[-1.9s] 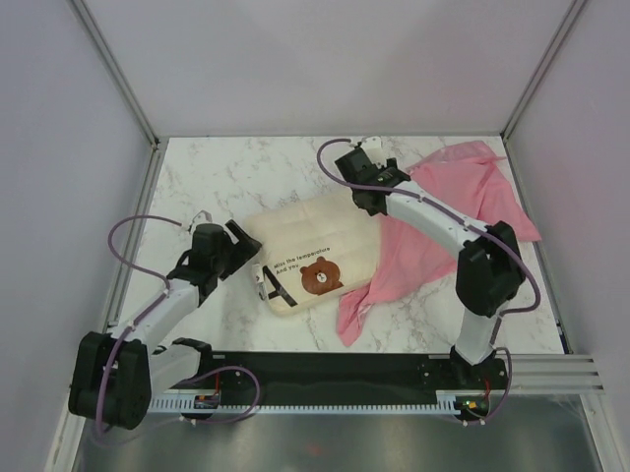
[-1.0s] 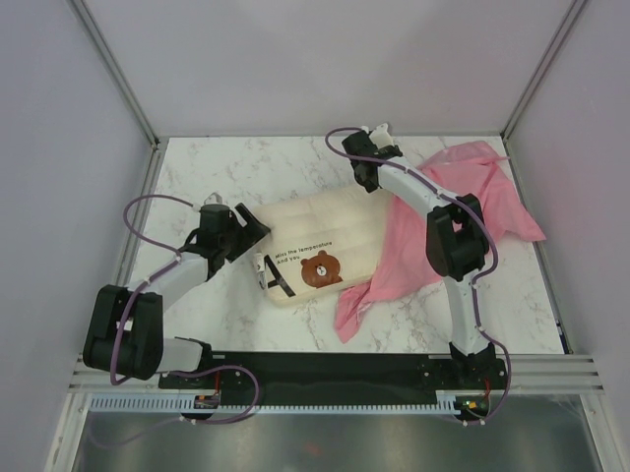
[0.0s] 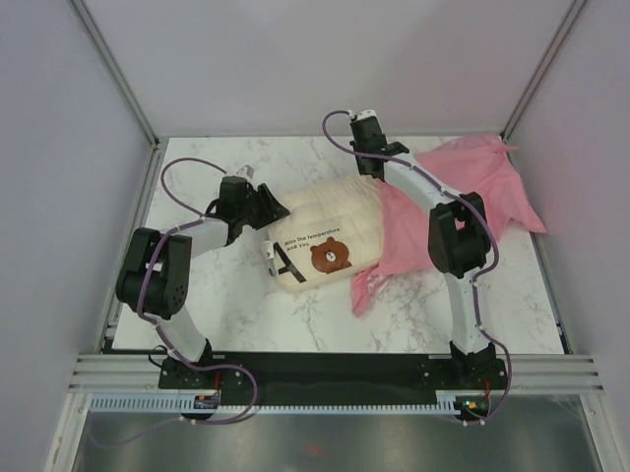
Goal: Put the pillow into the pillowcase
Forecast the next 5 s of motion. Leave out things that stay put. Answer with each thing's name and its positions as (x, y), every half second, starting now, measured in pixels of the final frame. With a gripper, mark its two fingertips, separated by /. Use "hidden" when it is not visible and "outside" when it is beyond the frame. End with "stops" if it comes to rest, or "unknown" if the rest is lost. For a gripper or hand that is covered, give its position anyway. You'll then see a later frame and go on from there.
cream pillow with bear print: (328, 231) (353, 231) (377, 239) (389, 248) (389, 248) (390, 253) (391, 255) (393, 257) (409, 277) stops
pink pillowcase: (448, 206) (435, 200) (429, 192) (430, 187) (430, 187) (432, 188) (433, 189) (434, 191) (446, 195) stops
robot's left gripper: (279, 218)/(290, 213) (296, 233)/(305, 231) (345, 288)/(359, 296) (279, 226)/(303, 222) (321, 204)/(332, 201) (355, 177)/(361, 175) (333, 186)/(347, 182) (351, 192)/(361, 188) (375, 207)/(382, 205) (375, 210)/(385, 206) (394, 203)/(396, 203)
robot's right gripper: (368, 166)/(368, 166) (338, 157)/(338, 157) (351, 166)/(351, 166) (354, 170)/(354, 170) (363, 160)/(363, 160) (360, 153)/(360, 153) (361, 155)/(361, 155) (359, 158)/(359, 158) (373, 172)/(373, 172) (390, 171)/(390, 171) (383, 181)/(383, 181)

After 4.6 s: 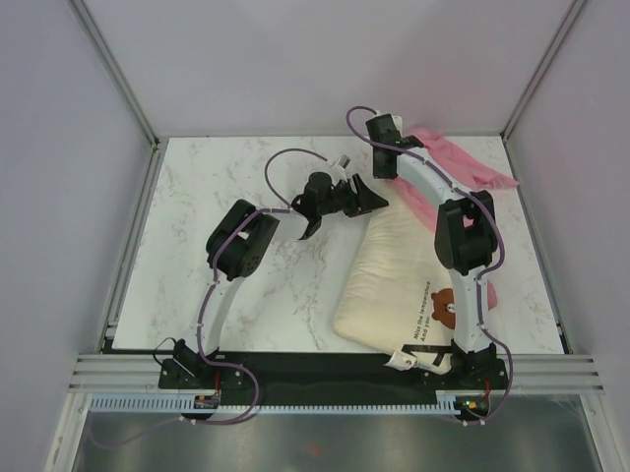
cream pillow with bear print: (409, 277) (409, 279) (409, 282) (408, 282) (407, 281) (407, 281) (401, 282) (399, 282) (400, 280) (380, 247) (365, 241)
pink pillowcase: (448, 197) (449, 199) (450, 201) (449, 202) (448, 202) (447, 202) (437, 200) (428, 199) (422, 192) (410, 186) (391, 186)
robot's left gripper: (379, 208)/(388, 204) (393, 205)/(394, 204) (376, 211)/(381, 210) (354, 204)/(361, 201) (342, 194)/(352, 190) (366, 200)/(372, 197) (352, 223)/(352, 223) (350, 224)/(350, 224) (346, 229)/(346, 229) (337, 234)/(337, 234) (295, 232)/(295, 232)
robot's right gripper: (387, 176)/(387, 176) (381, 185)/(381, 185) (382, 205)/(382, 205) (384, 203)/(384, 203) (383, 206)/(383, 206) (382, 205)/(382, 205) (354, 226)/(383, 218) (343, 271)/(373, 258) (364, 250)/(364, 250) (361, 187)/(361, 187) (351, 186)/(351, 186)

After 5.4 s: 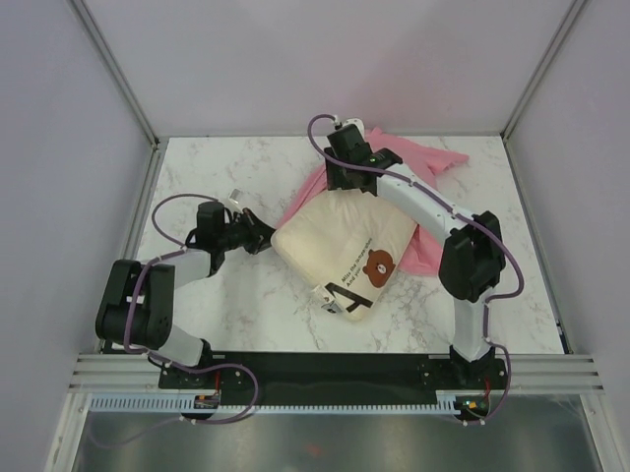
cream pillow with bear print: (352, 241) (305, 254) (304, 253) (304, 253) (305, 253) (307, 252) (323, 248) (341, 240) (351, 235) (350, 229) (345, 219)
pink pillowcase: (380, 190) (344, 197) (343, 197) (343, 197) (343, 196) (343, 195) (357, 187) (399, 190) (418, 192) (414, 191) (398, 184)
robot's left gripper: (285, 236)/(285, 236) (245, 230)/(250, 221) (217, 231)/(234, 211) (213, 261)/(231, 241) (230, 282)/(246, 262) (241, 299)/(261, 279) (282, 270)/(283, 269) (298, 241)/(298, 241) (301, 235)/(301, 235) stops
robot's right gripper: (336, 182)/(358, 179) (373, 198)/(401, 195) (379, 246)/(407, 244) (379, 261)/(405, 262) (381, 261)/(405, 264) (383, 268)/(404, 273) (371, 280)/(371, 280) (364, 287)/(395, 286) (326, 274)/(355, 255) (302, 282)/(329, 259) (323, 259)/(336, 252)

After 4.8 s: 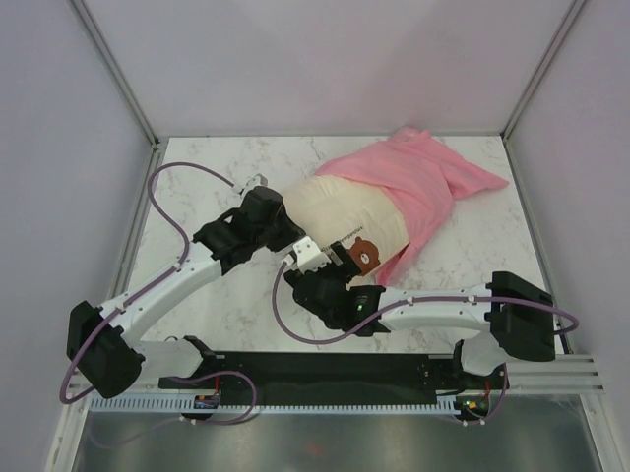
cream pillow with bear print: (348, 224) (343, 213) (354, 195) (360, 178) (355, 173) (357, 167) (354, 174) (354, 175) (357, 173) (366, 169) (376, 165)
pink pillowcase: (411, 191) (384, 177) (387, 174) (390, 174) (394, 180) (393, 185) (387, 190) (386, 192) (390, 191) (404, 189) (421, 190)
robot's left gripper: (302, 233)/(302, 233) (292, 234)/(308, 226) (248, 221)/(272, 203) (279, 241)/(302, 226) (307, 210)/(330, 197) (325, 212)/(325, 212) (283, 221)/(294, 207) (288, 240)/(310, 230) (331, 247)/(362, 241) (343, 240)/(374, 235) (361, 241)/(361, 241)
robot's right gripper: (311, 268)/(340, 250) (336, 248)/(336, 248) (365, 217)/(365, 217) (380, 192)/(380, 192) (381, 181)/(381, 181) (383, 174)/(383, 174) (379, 182)/(379, 182) (377, 183)/(377, 183) (379, 182)/(379, 182) (391, 180)/(391, 180) (395, 178)/(395, 178)

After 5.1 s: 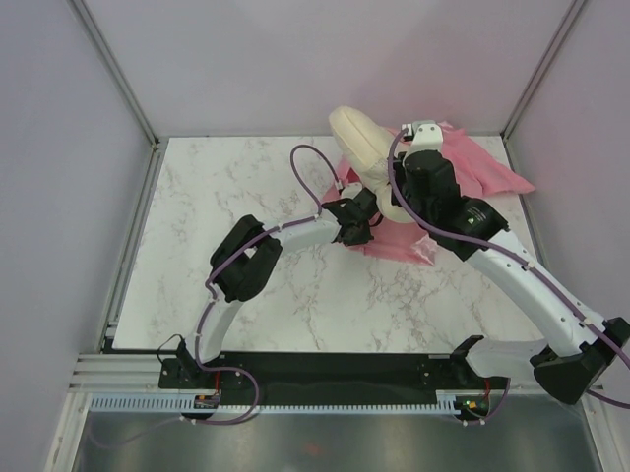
cream pillow with bear print: (377, 164) (362, 184) (355, 189) (356, 178) (357, 173) (358, 173) (356, 178) (342, 192) (322, 214) (317, 227) (316, 228)
pink pillowcase: (423, 190) (420, 189) (409, 195) (399, 202) (399, 202) (399, 202) (402, 199) (405, 196) (402, 197) (397, 201) (396, 202)
robot's left gripper: (362, 242)/(362, 242) (341, 245)/(341, 245) (320, 207)/(320, 207) (291, 254)/(319, 244) (296, 271)/(318, 250) (315, 271)/(334, 247) (334, 247)/(334, 247) (330, 219)/(330, 219) (290, 230)/(290, 230) (281, 250)/(281, 250) (279, 248)/(279, 248)
robot's right gripper: (396, 178)/(396, 178) (380, 208)/(380, 208) (368, 208)/(368, 208) (368, 182)/(368, 182) (371, 185)/(371, 185) (372, 185)/(372, 185) (374, 186)/(374, 186) (349, 201)/(374, 193) (367, 181)/(382, 178) (368, 196)/(379, 193) (364, 199)/(380, 193)

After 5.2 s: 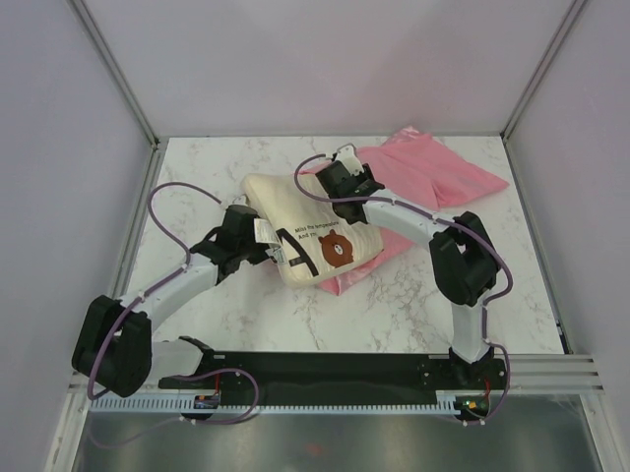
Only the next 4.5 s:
cream pillow with bear print: (316, 228) (314, 217) (293, 142) (301, 169) (310, 193) (270, 217) (373, 214) (324, 206) (373, 277) (228, 225)
pink pillowcase: (396, 202) (398, 200) (336, 182) (303, 224) (337, 197) (286, 201) (378, 185) (330, 188) (371, 246) (229, 198)
robot's left gripper: (279, 248)/(279, 248) (277, 237)/(277, 237) (262, 151)/(262, 151) (207, 114)/(207, 114) (233, 144)/(233, 144) (151, 103)/(151, 103) (251, 98)/(251, 98) (222, 139)/(222, 139) (190, 172)/(190, 172) (77, 89)/(77, 89)
robot's right gripper: (370, 195)/(382, 191) (379, 188)/(379, 188) (370, 117)/(370, 117) (371, 128)/(371, 128) (410, 99)/(410, 99) (374, 124)/(374, 124) (437, 75)/(437, 75) (423, 115)/(423, 115) (463, 128)/(463, 128) (324, 156)/(324, 156)

